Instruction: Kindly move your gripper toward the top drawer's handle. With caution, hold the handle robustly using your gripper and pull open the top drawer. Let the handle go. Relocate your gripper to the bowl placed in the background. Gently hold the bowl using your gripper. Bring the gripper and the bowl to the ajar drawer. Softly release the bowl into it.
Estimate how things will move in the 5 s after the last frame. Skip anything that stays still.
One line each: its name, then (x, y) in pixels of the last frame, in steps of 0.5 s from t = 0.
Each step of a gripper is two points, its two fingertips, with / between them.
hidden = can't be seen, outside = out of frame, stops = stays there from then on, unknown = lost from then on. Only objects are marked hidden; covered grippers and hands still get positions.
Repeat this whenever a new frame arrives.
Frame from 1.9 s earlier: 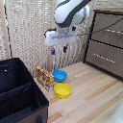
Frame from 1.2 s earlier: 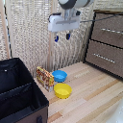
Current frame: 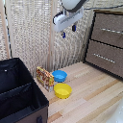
brown fabric drawer with silver handle: (109, 30) (109, 30) (109, 30) (109, 30) (109, 30) (109, 30) (109, 30) (109, 30) (109, 30) (109, 31) (108, 32)
gripper: (73, 31)/(64, 37) (77, 29)/(68, 36) (80, 29)/(72, 38) (83, 29)/(75, 39) (90, 27)/(83, 37) (99, 26)/(92, 37) (106, 26)/(100, 37) (110, 26)/(105, 37) (114, 29)/(110, 38) (113, 30)/(112, 33) (108, 32)/(107, 34)

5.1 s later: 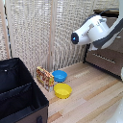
brown fabric drawer with silver handle: (107, 33) (103, 36) (102, 37) stops
gripper: (106, 33)/(105, 35) (97, 37)/(97, 39) (94, 39)/(93, 44) (91, 37)/(90, 48) (88, 35)/(87, 47) (87, 37)/(85, 48) (92, 38)/(89, 50) (95, 42)/(92, 54) (96, 47)/(91, 58) (97, 50)/(91, 61) (97, 53)/(90, 64)

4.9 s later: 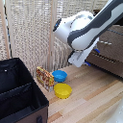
blue bowl: (60, 76) (60, 76) (60, 76) (60, 76) (60, 76) (60, 76) (60, 76) (60, 76) (60, 76) (60, 75) (59, 72)
gripper: (97, 52)/(90, 63) (94, 57)/(86, 67) (88, 61)/(80, 69) (83, 63)/(74, 69) (79, 66)/(68, 70) (72, 69)/(62, 72) (70, 71)/(60, 72) (73, 74)/(64, 75) (72, 75)/(63, 76) (70, 76)/(66, 77) (67, 73)/(67, 73)

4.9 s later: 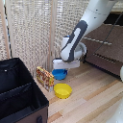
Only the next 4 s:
blue bowl: (59, 74) (57, 64) (54, 55) (58, 41) (64, 26) (75, 13) (88, 9) (98, 14) (105, 17)
gripper: (67, 74)/(66, 74) (65, 64)/(65, 64) (62, 55)/(61, 55) (65, 42)/(65, 42) (72, 26)/(71, 26) (83, 10)/(83, 10) (98, 8)/(97, 8) (109, 14)/(109, 14) (115, 17)/(115, 17)

